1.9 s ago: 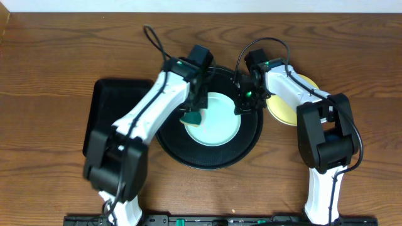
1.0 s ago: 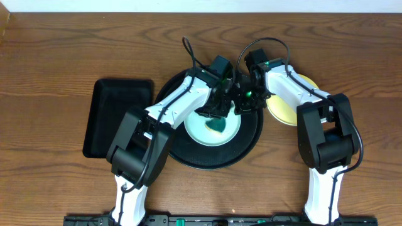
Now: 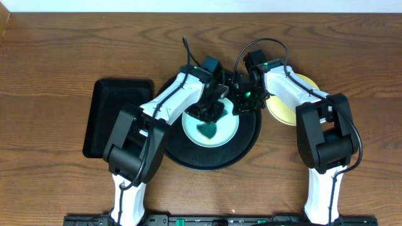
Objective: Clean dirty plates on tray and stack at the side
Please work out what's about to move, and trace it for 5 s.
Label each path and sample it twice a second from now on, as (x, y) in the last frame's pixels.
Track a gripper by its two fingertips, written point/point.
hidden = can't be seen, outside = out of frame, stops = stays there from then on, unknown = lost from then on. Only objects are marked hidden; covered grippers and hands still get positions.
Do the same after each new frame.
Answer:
green and yellow sponge: (209, 125) (208, 116) (181, 104) (151, 87) (122, 86) (117, 87) (117, 87) (117, 87) (117, 89) (118, 96) (118, 97)
mint green plate: (210, 121) (209, 119) (209, 118) (212, 116) (212, 99) (210, 82) (215, 78) (205, 103) (243, 85) (293, 86) (294, 97)
robot's left gripper: (214, 122)/(215, 123) (214, 109)/(215, 110) (182, 99)/(183, 99) (150, 77)/(151, 77) (118, 78)/(119, 77) (114, 78)/(116, 77) (115, 78)/(116, 78) (115, 79)/(117, 78) (115, 81)/(117, 80) (116, 88)/(118, 88) (116, 88)/(117, 88)
robot's right gripper: (235, 114)/(235, 114) (235, 114)/(235, 114) (233, 115)/(233, 115) (240, 106)/(240, 106) (237, 91)/(237, 91) (231, 79)/(231, 79) (234, 72)/(234, 72) (230, 90)/(230, 90) (275, 82)/(275, 82) (322, 92)/(322, 92) (315, 100)/(328, 105)

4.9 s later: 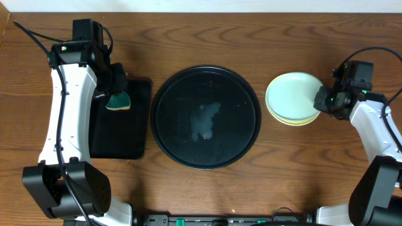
green and yellow sponge: (118, 96) (119, 101) (121, 115) (123, 118) stops
robot's left gripper: (116, 88)/(117, 88) (117, 93)/(119, 93) (119, 108)/(121, 108) (114, 121)/(133, 118) (101, 105)/(126, 99) stops
robot's right gripper: (319, 101)/(325, 103) (301, 87)/(327, 94) (280, 78)/(311, 81) (280, 81)/(311, 84) (300, 68)/(337, 69) (314, 89)/(357, 88) (319, 86)/(362, 85) (294, 120)/(329, 117) (289, 130)/(321, 127) stops

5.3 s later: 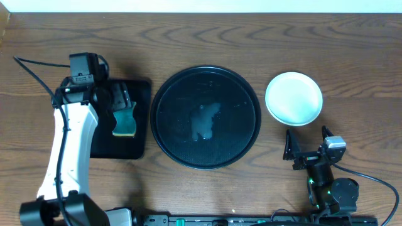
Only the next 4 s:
robot's left gripper: (102, 101)/(127, 95) (112, 82)/(142, 86) (110, 114)/(140, 117) (114, 124)/(142, 126) (115, 127)/(144, 130) stops

